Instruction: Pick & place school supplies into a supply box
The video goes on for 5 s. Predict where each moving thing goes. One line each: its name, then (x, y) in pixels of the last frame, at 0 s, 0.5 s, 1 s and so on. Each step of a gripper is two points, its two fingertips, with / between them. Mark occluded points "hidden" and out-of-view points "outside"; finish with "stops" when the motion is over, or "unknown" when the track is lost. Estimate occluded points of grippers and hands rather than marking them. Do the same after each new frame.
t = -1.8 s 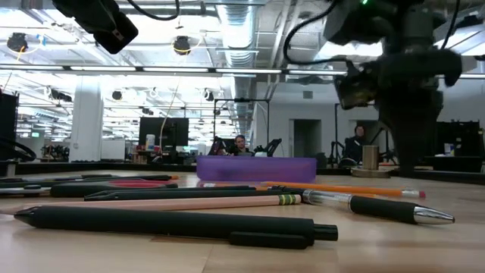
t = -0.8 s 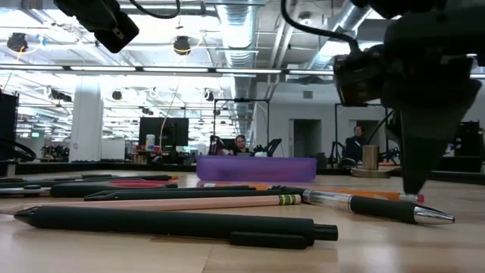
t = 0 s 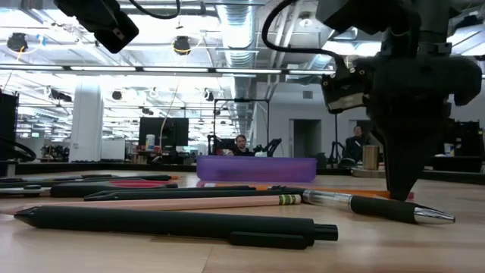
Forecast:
orange pencil with pink eraser: (330, 190) (328, 189) (316, 170) (303, 150) (281, 135) (261, 130) hidden hidden hidden hidden hidden
robot's left gripper: (114, 25)/(114, 25) (114, 25)/(114, 25) (114, 25)/(114, 25) (113, 26)/(113, 26) (113, 26)/(113, 26) (113, 26)/(113, 26) (113, 26)/(113, 26) (113, 28)/(113, 28) (128, 59)/(128, 59) (96, 81)/(97, 79) (73, 118)/(74, 115)
robot's right gripper: (397, 210)/(395, 207) (392, 218)/(392, 217) (377, 184)/(377, 184) (358, 155)/(358, 155) (316, 130)/(316, 130) (297, 134)/(297, 134) (295, 134)/(296, 134) (310, 137)/(311, 137) (319, 124)/(319, 124) (321, 121)/(321, 121) (331, 125)/(329, 126)

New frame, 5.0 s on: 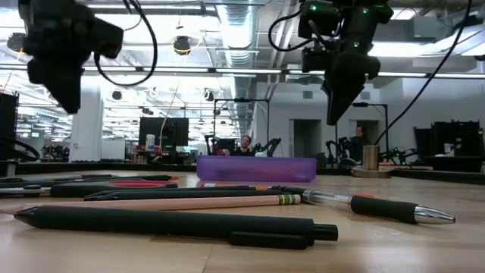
black grip pen: (62, 178) (62, 178) (62, 178) (62, 178) (62, 178) (62, 178) (62, 178) (64, 179) (86, 169) (139, 129) (194, 108)
robot's left gripper: (73, 118)/(74, 115) (64, 153)/(68, 152) (53, 166)/(56, 165) (40, 167)/(44, 167) (42, 167)/(45, 167) (46, 167)/(49, 167) (30, 199)/(31, 204) (41, 194)/(42, 195) (73, 174)/(74, 175) (116, 143)/(117, 143) (190, 99)/(191, 99)
robot's right gripper: (331, 125)/(329, 126) (338, 123)/(336, 123) (341, 121)/(337, 122) (341, 121)/(337, 122) (341, 121)/(337, 122) (340, 121)/(337, 122) (339, 121)/(335, 121) (335, 120)/(332, 121) (336, 120)/(332, 121) (340, 121)/(337, 122) (355, 124)/(351, 125)

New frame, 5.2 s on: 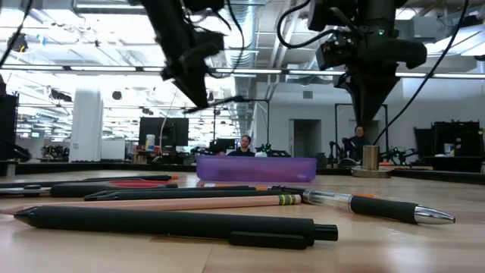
black grip pen: (216, 105) (242, 131) hidden hidden hidden hidden hidden hidden hidden hidden hidden
orange pencil with pink eraser: (121, 178) (121, 178) (121, 178) (121, 178) (121, 178) (121, 178) (121, 178) (123, 178) (128, 178) (132, 178) (127, 178)
robot's left gripper: (208, 110)/(209, 110) (231, 134)/(232, 134) (232, 134)/(233, 135) (194, 107)/(197, 104) (159, 130)/(165, 128) (161, 150)/(168, 148) (158, 163)/(165, 163) (155, 180)/(161, 182) (153, 181)/(159, 184) (149, 181)/(154, 184) (155, 170)/(160, 174)
robot's right gripper: (366, 126)/(362, 127) (375, 127)/(371, 127) (371, 127)/(367, 127) (382, 151)/(378, 150) (377, 168)/(372, 168) (390, 169)/(384, 168) (395, 170)/(389, 170) stops

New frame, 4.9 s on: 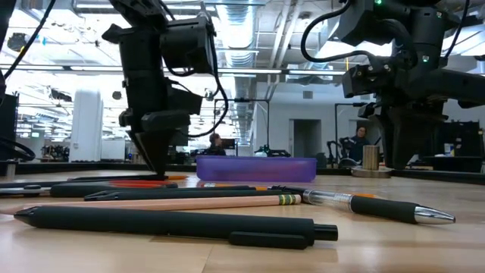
matte black pen: (117, 179) (117, 179) (117, 179) (117, 179) (121, 179) (126, 179) (136, 177) (156, 170) (184, 179) (195, 182) (195, 182)
robot's left gripper: (154, 171)/(159, 175) (156, 172)/(162, 175) (156, 173)/(161, 175) (147, 180)/(152, 183) (147, 180)/(152, 183) (159, 181)/(160, 181) (165, 181)/(166, 181) (187, 165)/(188, 164) (214, 133)/(214, 133) (226, 122)/(226, 122) (232, 142)/(233, 142)
robot's right gripper: (397, 171)/(391, 170) (397, 171)/(391, 170) (397, 171)/(391, 170) (396, 171)/(390, 170) (396, 171)/(390, 170) (396, 171)/(390, 170) (398, 171)/(392, 170) (401, 172)/(394, 171) (407, 173)/(401, 172) (414, 173)/(407, 172) (412, 172)/(406, 171)

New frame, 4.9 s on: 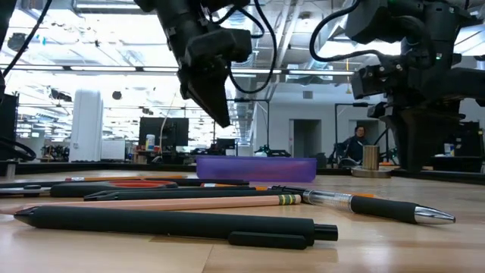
matte black pen: (195, 182) (194, 182) (194, 182) (193, 182) (193, 182) (193, 182) (196, 181) (204, 180) (210, 181) stops
robot's left gripper: (229, 129)/(230, 129) (231, 176)/(235, 178) (230, 175)/(232, 178) (233, 153)/(235, 153) (231, 164)/(233, 166) (222, 194)/(224, 198) (226, 196)/(226, 196) (240, 175)/(240, 175) (246, 160)/(246, 160) (247, 160)/(247, 160) (247, 163)/(250, 167)
robot's right gripper: (413, 173)/(406, 172) (418, 173)/(410, 172) (420, 173)/(412, 172) (418, 173)/(410, 172) (417, 173)/(410, 172) (416, 173)/(409, 172) (416, 173)/(409, 171) (418, 173)/(410, 172) (419, 173)/(411, 172) (424, 174)/(416, 172) (424, 173)/(416, 172)

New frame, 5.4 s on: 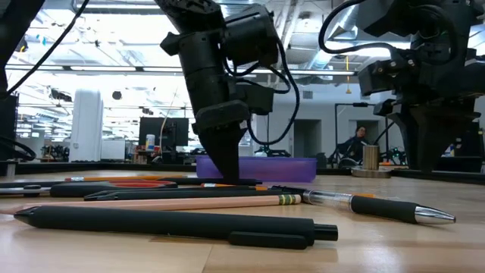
matte black pen: (210, 181) (212, 181) (214, 177) (215, 174) (231, 147) (250, 132) hidden hidden hidden hidden hidden
robot's left gripper: (234, 186)/(236, 190) (233, 196)/(234, 196) (243, 180)/(243, 181) (242, 176)/(243, 176) (253, 144)/(253, 144) (273, 131)/(273, 131) (272, 131)/(276, 133) (230, 128)/(233, 130) (194, 83)/(198, 79) (118, 152)/(125, 149) (90, 160)/(95, 158)
robot's right gripper: (423, 173)/(415, 172) (422, 173)/(414, 172) (424, 173)/(416, 172) (425, 174)/(417, 172) (428, 174)/(420, 173) (434, 175)/(425, 173) (430, 174)/(423, 172) (430, 173)/(421, 171) (426, 171)/(417, 169) (416, 169)/(408, 167) (415, 169)/(407, 167)

